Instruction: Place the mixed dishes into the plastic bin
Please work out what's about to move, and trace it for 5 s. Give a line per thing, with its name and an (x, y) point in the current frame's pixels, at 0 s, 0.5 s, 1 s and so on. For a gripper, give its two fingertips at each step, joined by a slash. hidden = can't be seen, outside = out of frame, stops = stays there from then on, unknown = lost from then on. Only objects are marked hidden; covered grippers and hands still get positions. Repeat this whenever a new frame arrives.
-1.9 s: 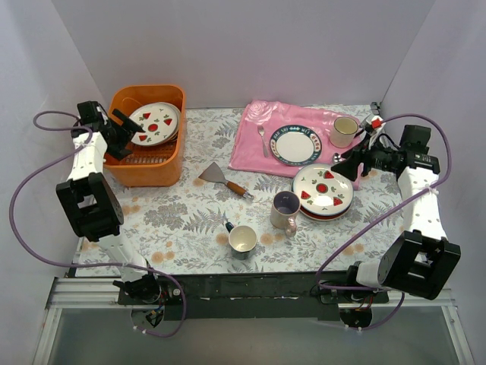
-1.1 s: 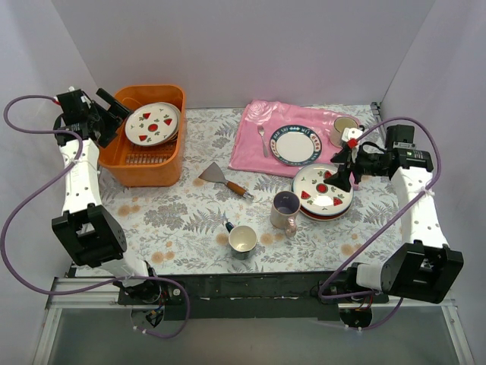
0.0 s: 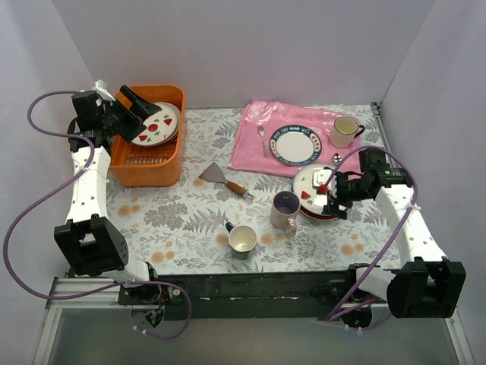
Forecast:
white watermelon-pattern plate: (323, 189) (323, 189) (323, 189) (322, 188) (322, 187) (322, 183) (321, 180) (320, 179) (318, 179) (311, 174) (307, 167)
robot's left gripper: (146, 126)/(160, 107) (154, 132)/(167, 114) (154, 133)/(167, 116) (155, 134)/(168, 117) (164, 135)/(173, 117) (220, 146)/(228, 127) (259, 161)/(270, 142) (277, 172)/(290, 153) (286, 179)/(299, 160) (289, 177)/(300, 162) (294, 173)/(296, 170)
robot's right gripper: (321, 213)/(321, 188) (320, 217)/(321, 196) (319, 218)/(320, 207) (318, 214)/(318, 210) (319, 214)/(320, 211) (317, 199)/(317, 198) (312, 192)/(312, 191) (309, 189)/(310, 188) (304, 187)/(304, 187) (298, 184)/(298, 184) (296, 180)/(296, 180)

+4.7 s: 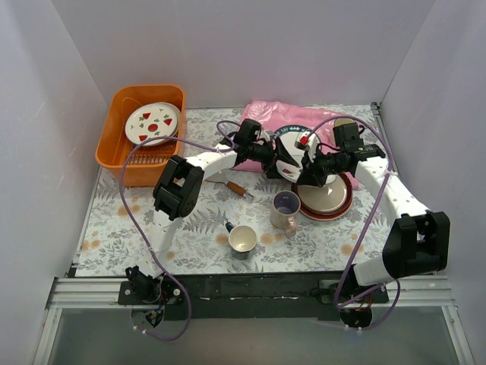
white watermelon-pattern plate: (307, 169) (307, 167) (296, 149) (272, 120) (246, 107) (216, 101) (187, 100) (164, 100) (147, 107) (140, 114) (141, 121)
robot's left gripper: (291, 177)/(298, 167) (294, 172)/(296, 170) (284, 156)/(285, 154) (259, 129)/(260, 126) (233, 116)/(234, 114) (207, 113)/(208, 110) (176, 113)/(176, 110) (161, 115)/(161, 112) (146, 122)/(146, 119) (141, 127)/(141, 124) (143, 134)/(143, 130)
robot's right gripper: (296, 182)/(296, 182) (296, 180)/(296, 180) (302, 171)/(307, 156) (313, 150)/(321, 136) (317, 148)/(325, 135) (317, 151)/(325, 139) (317, 153)/(325, 141) stops

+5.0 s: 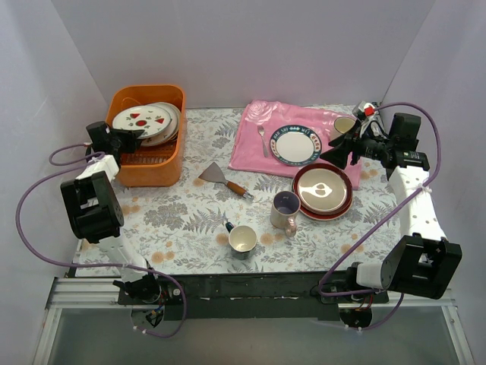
robot's left gripper: (143, 134)/(143, 130) (144, 132)/(144, 128) (148, 134)/(148, 120) (150, 140)/(152, 116) (152, 145)/(155, 120) (152, 150)/(156, 125) (152, 147)/(157, 123) (154, 143)/(159, 119) (155, 143)/(161, 120) (151, 134)/(159, 110) (145, 119)/(155, 97)
robot's right gripper: (320, 154)/(328, 143) (321, 154)/(329, 143) (321, 154)/(330, 143) (321, 155)/(330, 144) (321, 155)/(329, 144) (321, 155)/(329, 144) (320, 156)/(329, 145) (320, 156)/(329, 145) (320, 157)/(329, 146) (323, 155)/(332, 142) (325, 158)/(338, 138)

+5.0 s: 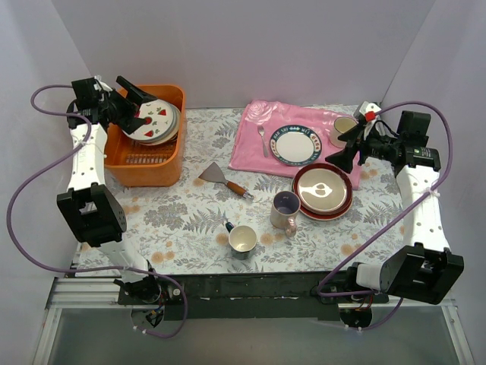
robot's left gripper: (146, 120)/(156, 98) (138, 109)/(151, 89) (140, 105)/(155, 87) (161, 115)/(179, 105) (162, 120)/(180, 110) (158, 117)/(177, 108) (151, 114)/(170, 105) (158, 113)/(174, 105) (184, 128)/(190, 112) (227, 148)/(235, 125) (250, 158)/(264, 136)
robot's right gripper: (325, 157)/(337, 138) (328, 168)/(341, 144) (326, 202)/(332, 176) (318, 221)/(322, 197) (317, 218)/(321, 200) (318, 217)/(321, 205) (318, 214)/(320, 206) (319, 211)/(319, 211) (322, 208)/(322, 208) (321, 201)/(321, 200) (319, 193)/(319, 193)

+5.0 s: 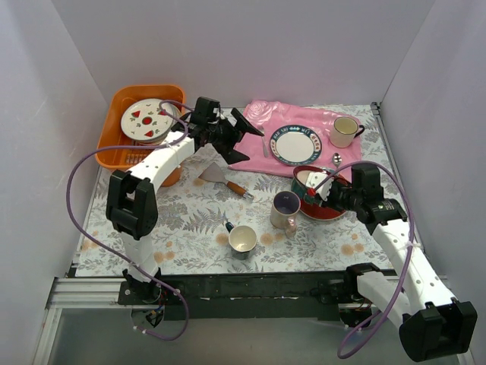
cream plate with dark red rim: (322, 183) (319, 176) (313, 170) (302, 168) (304, 163) (300, 157) (281, 139) (265, 120) (231, 106) (193, 92) (168, 89)
robot's left gripper: (249, 158)/(263, 135) (262, 164)/(278, 142) (273, 171)/(289, 149) (278, 173)/(294, 152) (285, 167)/(288, 163) (282, 165)/(285, 161) (264, 148)/(265, 144) (248, 131)/(249, 128) (214, 118)/(215, 114) (178, 107)/(178, 103) (155, 106)/(155, 102)
robot's right gripper: (319, 194)/(319, 194) (317, 184)/(317, 184) (310, 180)/(311, 179) (301, 177)/(301, 177) (299, 173)/(299, 173) (296, 175)/(297, 172) (287, 157)/(297, 131) (287, 143)/(305, 116) (293, 133)/(315, 110) (294, 135)/(316, 114) (300, 130)/(323, 115)

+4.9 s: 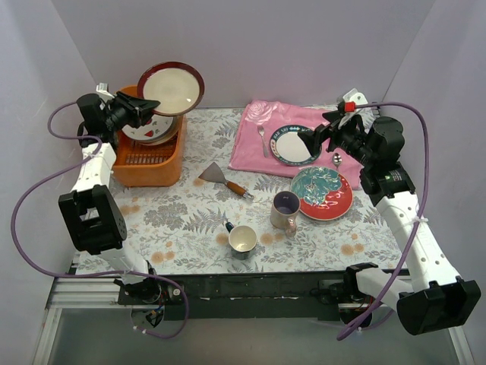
cream plate with dark red rim: (171, 89) (157, 89) (146, 91) (141, 98) (142, 111) (142, 112) (142, 114) (142, 115) (144, 118) stops
robot's left gripper: (159, 105)/(159, 102) (144, 106)/(144, 102) (135, 108)/(135, 104) (131, 114)/(131, 110) (133, 125)/(133, 121) (133, 127)/(133, 123) (133, 127)/(133, 123) (133, 127)/(135, 120) (129, 133)/(136, 117) (129, 138)/(138, 122) (126, 142)/(139, 125)
robot's right gripper: (299, 131)/(322, 114) (305, 128)/(328, 115) (308, 131)/(332, 120) (309, 132)/(333, 122) (310, 133)/(333, 123) stops

